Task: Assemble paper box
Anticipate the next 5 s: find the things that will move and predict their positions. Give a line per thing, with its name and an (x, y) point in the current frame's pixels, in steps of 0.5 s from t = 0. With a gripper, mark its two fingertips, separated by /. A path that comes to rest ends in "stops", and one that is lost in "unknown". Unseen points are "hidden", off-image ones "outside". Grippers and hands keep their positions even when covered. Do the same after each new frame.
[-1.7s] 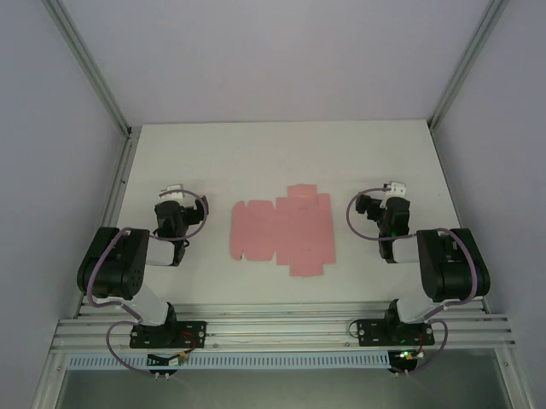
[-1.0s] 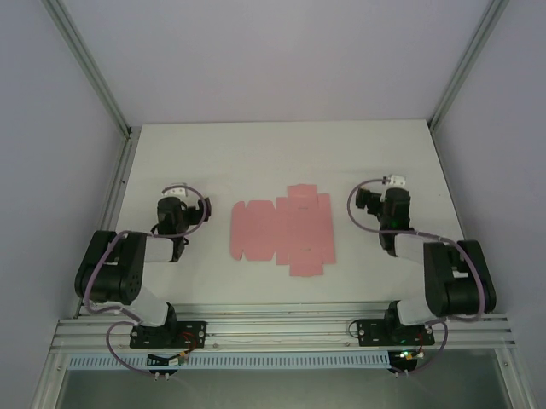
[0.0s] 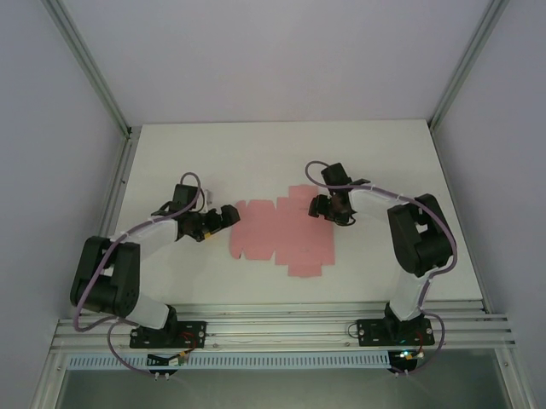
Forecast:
pink paper box: (284, 230) (286, 224) (288, 217) (289, 210) (287, 204) (285, 200) (286, 207) (290, 230) (279, 234) (276, 229) (275, 228)
robot's left gripper: (216, 225)/(238, 217) (235, 223)/(251, 215) (247, 212)/(247, 212) (245, 200)/(246, 200) (239, 194)/(239, 194) (234, 199)/(234, 199) (188, 194)/(213, 188) (185, 192)/(212, 185) (228, 186)/(243, 189) (247, 183)/(255, 186) (258, 188)/(264, 191)
robot's right gripper: (315, 212)/(333, 216) (317, 212)/(333, 217) (314, 209)/(332, 216) (321, 219)/(338, 223) (332, 214)/(342, 210) (333, 208)/(333, 208) (321, 203)/(321, 202) (307, 193)/(307, 193) (293, 188)/(293, 187) stops

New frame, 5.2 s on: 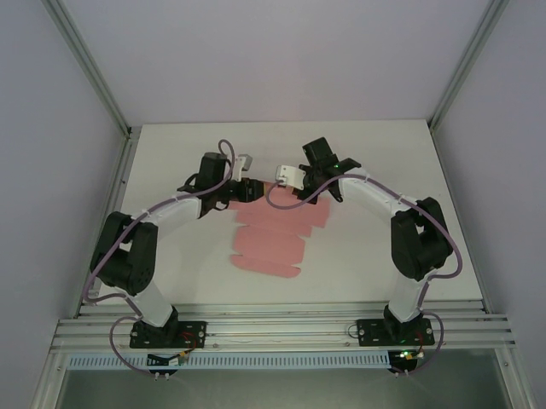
pink paper box: (275, 228) (273, 228) (271, 227) (268, 223) (265, 219) (264, 215) (275, 220) (283, 224) (277, 215) (274, 215) (273, 211)
robot's left gripper: (261, 185)/(267, 186) (268, 180)/(273, 180) (250, 185)/(264, 185) (209, 205)/(228, 204) (226, 203)/(233, 203) (229, 197)/(230, 197) (248, 204)/(248, 204) (273, 210)/(273, 210) (268, 205)/(271, 207) (198, 188)/(230, 189) (164, 205)/(192, 192)
robot's right gripper: (293, 187)/(293, 187) (294, 192)/(294, 192) (294, 188)/(294, 188) (299, 178)/(299, 178) (296, 182)/(297, 182) (297, 178)/(297, 178) (299, 181)/(299, 181) (300, 187)/(300, 186) (301, 184)/(301, 184) (297, 180)/(297, 179) (288, 169)/(288, 169)

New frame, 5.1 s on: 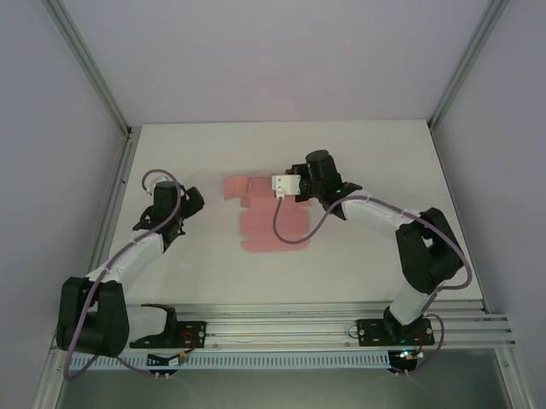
pink paper box: (273, 210) (273, 210) (274, 214) (277, 216) (280, 217) (278, 217) (276, 222) stops
robot's left gripper: (165, 205)/(192, 192) (182, 198)/(207, 187) (198, 185)/(215, 179) (229, 200)/(238, 199) (247, 202)/(254, 204) (248, 203)/(257, 206) (247, 203)/(255, 206) (250, 200)/(252, 201) stops
robot's right gripper: (287, 172)/(287, 172) (282, 178)/(282, 177) (284, 182)/(284, 182) (284, 185)/(284, 184) (285, 185)/(285, 185) (287, 189)/(287, 189) (282, 195)/(282, 194) (284, 194)/(284, 194) stops

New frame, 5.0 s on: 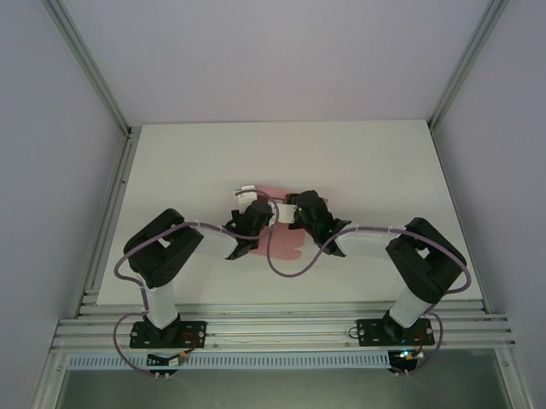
pink paper box: (280, 222) (276, 224) (273, 225) (266, 213) (259, 197) (255, 188) (255, 185) (258, 187) (265, 193) stops
robot's left gripper: (250, 199)/(253, 199) (238, 200)/(250, 199) (243, 196)/(251, 197) (247, 197)/(249, 197) (238, 191)/(240, 191) (233, 181)/(234, 180) (233, 176)/(234, 176) (237, 178)/(238, 178) (244, 179)/(245, 179) (245, 182)/(246, 182) (248, 182)/(248, 182)
robot's right gripper: (287, 197)/(287, 197) (283, 200)/(283, 200) (282, 202)/(282, 201) (279, 200)/(281, 194) (283, 170)/(312, 146) (327, 159)/(348, 166) (297, 166)/(309, 170) (287, 149)/(302, 148) (261, 141)/(286, 131) (268, 159)/(296, 141) (273, 164)/(297, 138)

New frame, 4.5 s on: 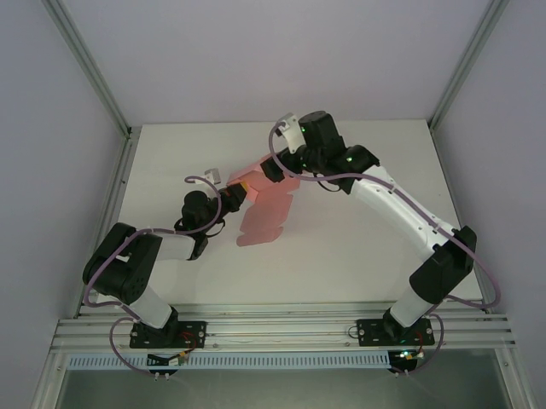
robot's right gripper: (268, 160)/(295, 141) (273, 164)/(298, 138) (262, 168)/(280, 138) (269, 164)/(288, 135) (320, 165)/(355, 148) (300, 181)/(321, 178) (290, 179)/(309, 173) (301, 177)/(324, 169) (286, 179)/(305, 169) (273, 182)/(295, 171) (280, 180)/(308, 171)

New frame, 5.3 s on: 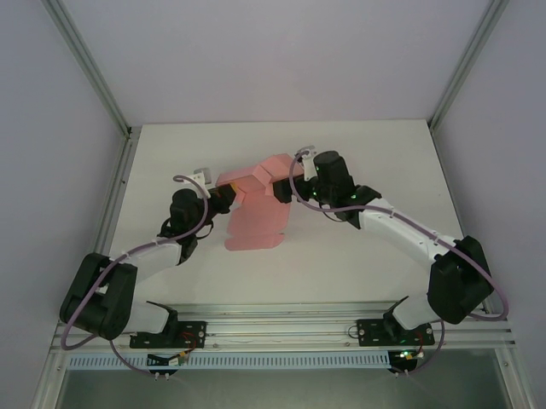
pink paper box: (261, 199) (259, 202) (259, 211) (257, 209) (255, 206) (255, 204) (261, 202) (267, 201) (270, 207) (263, 224) (255, 239)
robot's left gripper: (233, 182)/(234, 182) (233, 183)/(234, 183) (239, 186)/(240, 186) (239, 187)/(240, 187) (236, 185)/(237, 186) (225, 184)/(226, 184) (226, 192)/(228, 191) (237, 191)/(238, 191) (239, 192)/(240, 191) (254, 188)/(255, 189) (258, 205)/(258, 207)
robot's right gripper: (277, 182)/(304, 173) (292, 188)/(320, 174) (323, 163)/(344, 155) (293, 193)/(299, 180) (274, 205)/(280, 190) (266, 182)/(274, 173) (275, 163)/(276, 163) (283, 166)/(288, 165) (283, 182)/(310, 169) (321, 168)/(352, 169) (340, 188)/(369, 195)

